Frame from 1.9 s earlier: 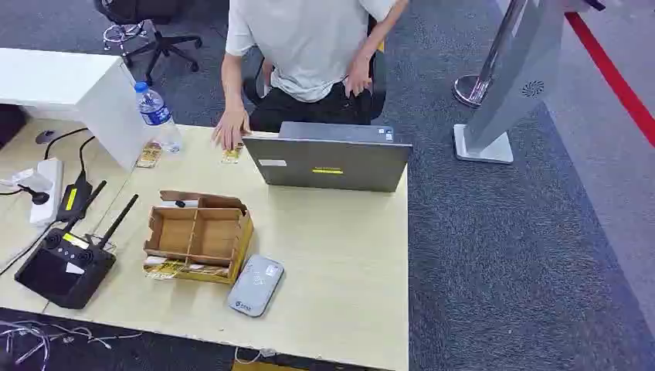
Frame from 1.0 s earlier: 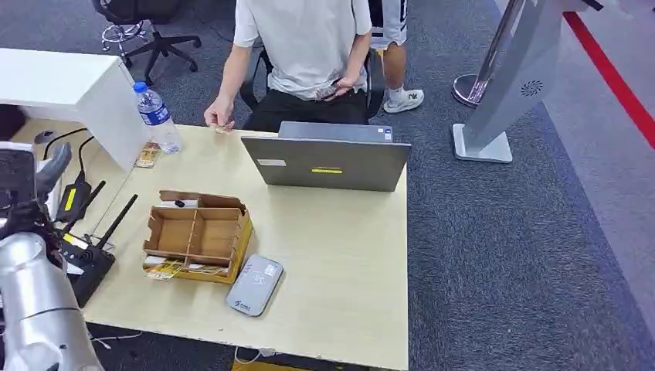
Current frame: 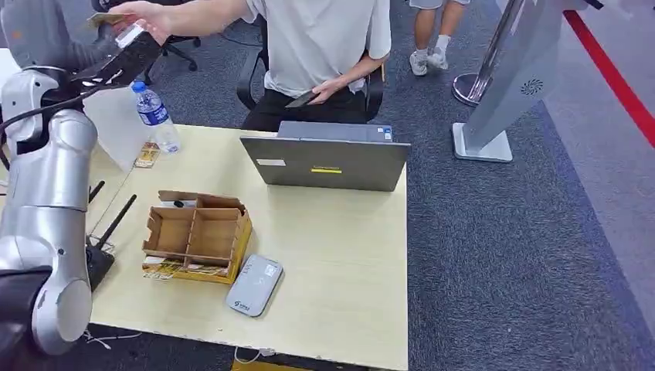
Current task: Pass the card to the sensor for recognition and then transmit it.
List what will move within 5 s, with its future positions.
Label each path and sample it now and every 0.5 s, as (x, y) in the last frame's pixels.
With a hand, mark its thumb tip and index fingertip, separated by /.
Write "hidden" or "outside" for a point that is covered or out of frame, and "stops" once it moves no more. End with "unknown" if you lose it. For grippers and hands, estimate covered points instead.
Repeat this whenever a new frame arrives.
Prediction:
yellow printed card: (104, 18) hidden hidden (231, 175) (260, 244) (258, 261) (256, 243) (192, 122) (167, 77) (220, 123) (238, 145)
black smartphone: (304, 98) (305, 96) (311, 96) (317, 104) (330, 106) (348, 110) (360, 114) (357, 115) (362, 113) stops
grey robot hand: (111, 36)/(67, 0) (116, 15)/(92, 0) (153, 56)/(144, 50) (228, 182)/(225, 173) (259, 251)/(263, 240) (259, 267)/(266, 257) (256, 251)/(260, 241) (190, 128)/(186, 119) (170, 84)/(163, 70) (188, 122)/(158, 62) (203, 230)/(188, 174)
human hand on the left: (110, 10)/(110, 26) (166, 35)/(175, 54) (229, 87)/(229, 99) (263, 120)/(245, 126) (288, 118)/(271, 126) (308, 119)/(296, 128) (313, 120)/(303, 129) (209, 93)/(211, 106) (173, 67)/(177, 83) (222, 117)/(217, 125) (243, 132)/(231, 143)
human hand on the right: (313, 91)/(308, 104) (315, 89)/(310, 102) (320, 88)/(317, 101) (323, 96)/(323, 110) (339, 101)/(325, 112) (359, 106)/(342, 113) (371, 113)/(359, 117) stops

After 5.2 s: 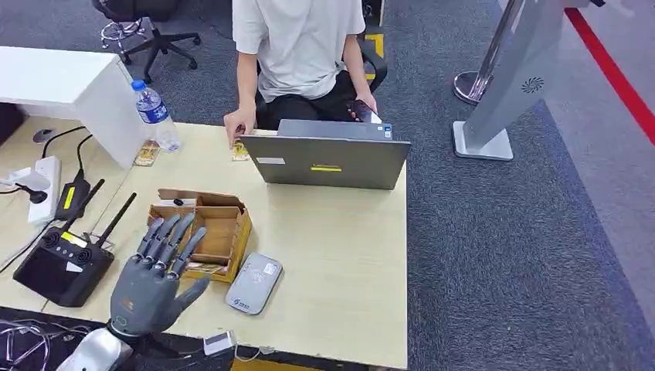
yellow printed card: (202, 270) (202, 270) (202, 270) (202, 270) (202, 270) (202, 270) (203, 266) (205, 258) (205, 254) hidden hidden
grey robot hand: (208, 279)/(204, 230) (198, 284)/(198, 227) (192, 276)/(192, 219) (196, 275)/(197, 217) (201, 275)/(202, 215) (205, 272)/(207, 223) (205, 268)/(209, 239) (201, 261)/(205, 251) (190, 221)/(190, 212) (163, 132)/(157, 125) (146, 65)/(128, 45)
human hand on the left: (247, 133)/(232, 147) (269, 128)/(257, 139) (304, 120)/(297, 127) (334, 117)/(328, 123) (349, 125)/(345, 134) (352, 127)/(348, 136) (352, 127)/(348, 136) (351, 126)/(349, 136) (312, 119)/(308, 131) (218, 102)/(208, 119) (165, 91)/(152, 110)

